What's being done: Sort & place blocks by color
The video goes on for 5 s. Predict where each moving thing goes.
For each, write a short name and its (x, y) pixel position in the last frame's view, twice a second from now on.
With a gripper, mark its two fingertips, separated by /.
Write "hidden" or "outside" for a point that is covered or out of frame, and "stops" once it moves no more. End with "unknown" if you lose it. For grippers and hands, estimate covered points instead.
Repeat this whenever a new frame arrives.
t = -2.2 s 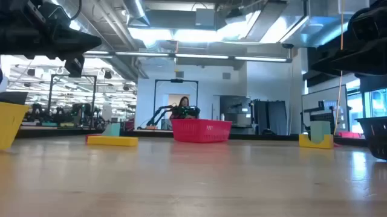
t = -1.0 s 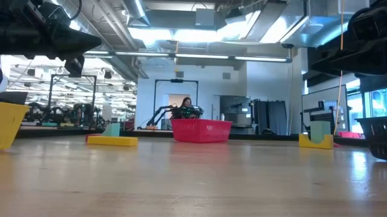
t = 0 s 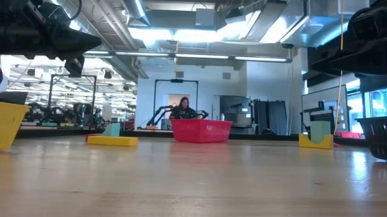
robot's right gripper: (328, 66)/(311, 68) (328, 66)/(311, 68) (328, 66)/(310, 68) (319, 71)/(306, 66) outside (282, 19)/(288, 33) (274, 11)/(278, 27) (283, 57)/(296, 64) (313, 102)/(328, 102) (316, 119)/(332, 119) (310, 123)/(326, 124)

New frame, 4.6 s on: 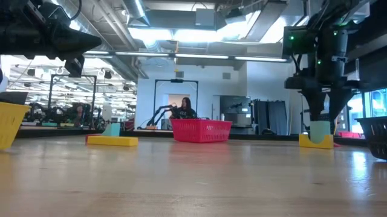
green rectangular block: (320, 133) (318, 133) (317, 133) (317, 133) (317, 133) (318, 133) (304, 97) (272, 30) (263, 14) (263, 11) (264, 8)
robot's left gripper: (101, 42)/(101, 42) (101, 42)/(101, 42) (101, 42)/(101, 42) (101, 42)/(101, 42) (101, 42)/(101, 42) (101, 42)/(101, 42) (101, 42)/(101, 42) (101, 41)/(101, 41) (103, 18)/(103, 18) outside outside
robot's right gripper: (315, 121)/(331, 120) (310, 123)/(326, 124) (308, 123)/(325, 123) (306, 122)/(324, 122) (309, 130)/(326, 129) (310, 130)/(322, 130) (304, 97)/(312, 99) (267, 19)/(269, 29) (264, 6)/(264, 17) (265, 3)/(264, 14) outside/(265, 10)

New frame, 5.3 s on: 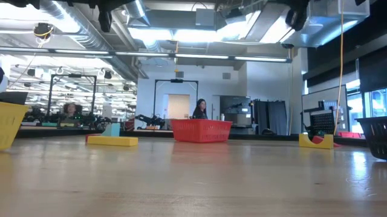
robot's left gripper: outside outside outside outside outside outside outside (141, 2)/(141, 2) (131, 60)/(134, 52) (123, 103)/(114, 100) (121, 125)/(108, 126)
robot's right gripper: outside outside outside outside outside (373, 37)/(371, 62) (283, 40)/(289, 54) (286, 56)/(287, 57) (282, 49)/(283, 49) stops

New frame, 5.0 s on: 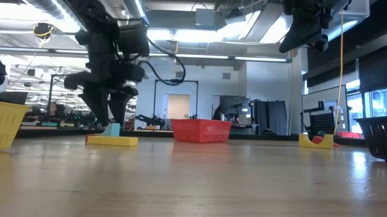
green triangular block: (112, 133) (114, 131) (116, 130) (171, 54) (197, 21) (202, 16) (203, 15) (204, 16) (232, 15) (260, 14) (277, 13)
robot's left gripper: (121, 125)/(108, 126) (126, 135)/(116, 136) (124, 130)/(119, 131) (184, 37)/(186, 30) (202, 25)/(204, 14) (203, 18)/(204, 7) (203, 17)/(204, 6) (202, 19)/(203, 8) (200, 10)/outside (184, 3)/outside (163, 19)/(164, 4)
robot's right gripper: (280, 51)/(280, 51) (280, 52)/(280, 52) (280, 51)/(280, 52) (260, 28)/(260, 29) (222, 10)/(226, 22) (192, 12)/(204, 21) (191, 8)/(202, 14) (195, 11)/(200, 14) (196, 16)/(201, 18) (236, 21)/(239, 24) (283, 2)/(285, 13)

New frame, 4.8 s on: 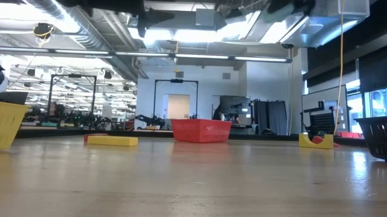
robot's left gripper: (174, 14)/outside (152, 11)/outside (147, 2)/outside stops
robot's right gripper: (269, 13)/(271, 19) outside/(339, 13) outside outside outside outside outside outside outside outside outside

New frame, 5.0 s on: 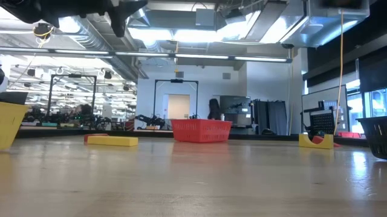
long green block: hidden (218, 6) (222, 10) (228, 11) (295, 20) hidden hidden hidden hidden hidden hidden
robot's left gripper: (148, 2)/outside (148, 17)/(145, 2) stops
robot's right gripper: outside (219, 4)/(218, 17) (224, 12)/(221, 22) (222, 16)/(220, 25) (298, 12)/(293, 29) outside outside outside outside (259, 16)/(261, 37) outside/(242, 16)

